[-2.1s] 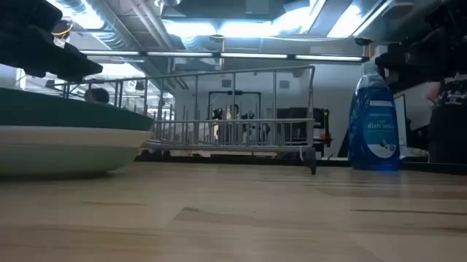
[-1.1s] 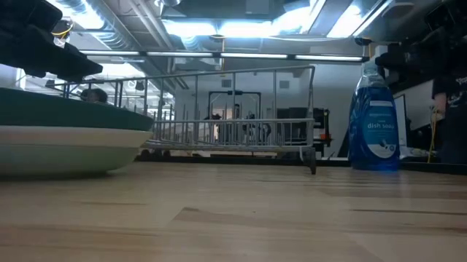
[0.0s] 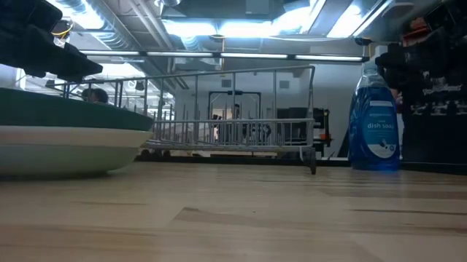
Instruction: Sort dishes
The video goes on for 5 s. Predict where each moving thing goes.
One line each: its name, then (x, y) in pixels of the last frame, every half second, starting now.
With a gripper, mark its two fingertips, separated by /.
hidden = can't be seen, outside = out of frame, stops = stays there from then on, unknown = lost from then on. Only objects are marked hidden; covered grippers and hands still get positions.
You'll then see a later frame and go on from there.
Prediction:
robot's left gripper: (100, 72)/(91, 69) (100, 73)/(91, 69) (104, 50)/(98, 37) (51, 21)/outside (22, 41)/(19, 33) (44, 76)/(44, 76) (47, 104)/(47, 104) (56, 116)/(56, 116) (43, 119)/(43, 119) (41, 119)/(41, 119) (36, 116)/(36, 116)

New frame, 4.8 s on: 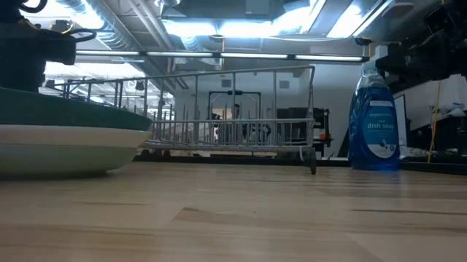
robot's left gripper: (37, 118)/(37, 118) (43, 112)/(43, 112) (46, 114)/(42, 108) (64, 81)/(61, 76) (48, 91)/(47, 89) (48, 107)/(49, 108) (42, 112)/(45, 115) (28, 114)/(31, 117) (25, 115)/(28, 118) (26, 115)/(29, 118) (31, 114)/(35, 117)

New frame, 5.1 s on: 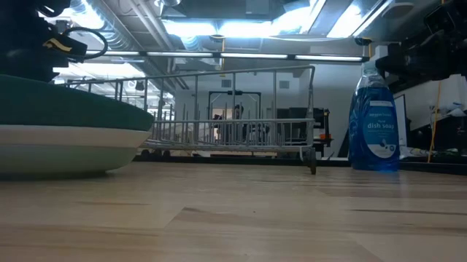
dark green plate: (55, 109) (55, 109) (55, 109) (57, 107) (61, 104) (61, 104) (61, 104) (62, 106) (63, 109) (64, 113) (67, 114)
robot's left gripper: (33, 114)/(38, 117) (37, 115)/(41, 117) (46, 119)/(50, 121) (43, 121)/(46, 123) (48, 122)/(48, 122) (46, 116)/(46, 116) (8, 30)/(6, 26) outside outside outside outside

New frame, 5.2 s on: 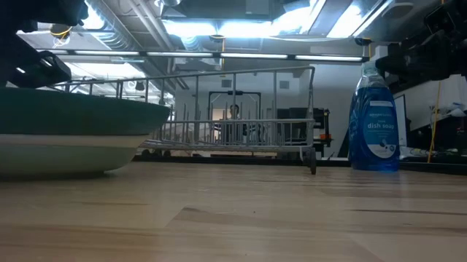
dark green plate: (70, 114) (82, 64) (98, 49) (159, 6) (226, 0) (254, 25) (275, 53) (269, 84) (271, 84) (270, 93) (268, 103)
cream plate: (53, 146) (61, 135) stops
robot's left gripper: outside outside outside outside outside outside (267, 13)/(267, 13) (261, 48)/(261, 48) (262, 45)/(262, 45) (266, 48)/(266, 48) (264, 63)/(264, 63)

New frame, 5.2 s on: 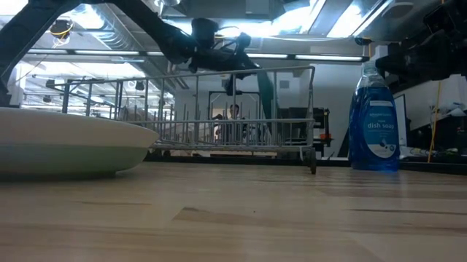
dark green plate: (268, 106) (263, 115) (259, 114) stops
robot's left gripper: (262, 71)/(262, 71) (257, 85)/(260, 80) (251, 88)/(256, 80) (244, 90)/(249, 82) (241, 87)/(245, 79) (236, 70)/(237, 61) outside outside (135, 6)/outside (73, 56)/(55, 52) (34, 83)/(14, 83)

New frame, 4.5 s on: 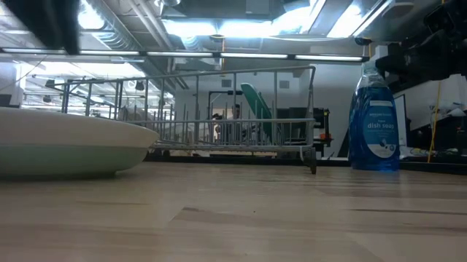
cream plate: (61, 135) (61, 135) (61, 135) (61, 140) (62, 138) (67, 121) (76, 88) (90, 51) (125, 16) (212, 4) (228, 26)
robot's left gripper: (73, 56)/(55, 52) (34, 83)/(14, 83) (33, 116)/(16, 122) (30, 140)/(14, 151) (38, 145)/(29, 153) (42, 118)/(41, 118) (46, 50)/(46, 50) outside outside outside outside

